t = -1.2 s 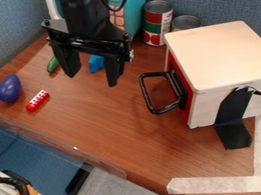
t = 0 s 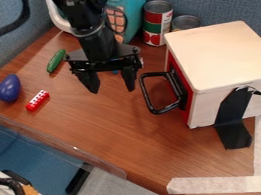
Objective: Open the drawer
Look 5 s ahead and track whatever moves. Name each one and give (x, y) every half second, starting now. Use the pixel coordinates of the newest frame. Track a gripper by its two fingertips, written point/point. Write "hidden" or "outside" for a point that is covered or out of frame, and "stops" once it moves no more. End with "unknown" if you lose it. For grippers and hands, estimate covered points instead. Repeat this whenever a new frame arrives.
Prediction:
red-fronted wooden drawer with black handle: (208, 79) (208, 79) (208, 79) (208, 79) (207, 79) (199, 80) (183, 83) (172, 85) (163, 87) (158, 88) (156, 88)
black robot gripper: (95, 93)/(131, 91) (109, 91)/(143, 85) (124, 94)/(155, 85) (132, 104)/(160, 95) (137, 109)/(155, 103) (134, 108)/(141, 106) (117, 112)/(125, 109) (105, 114)/(114, 111) (95, 116)/(105, 112) (89, 116)/(98, 113) (81, 112)/(98, 107)

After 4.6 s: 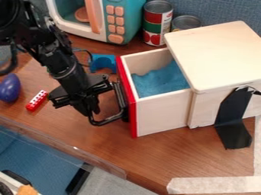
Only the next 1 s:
black robot gripper: (88, 116)/(97, 113) (79, 110)/(98, 105) (70, 105)/(99, 97)

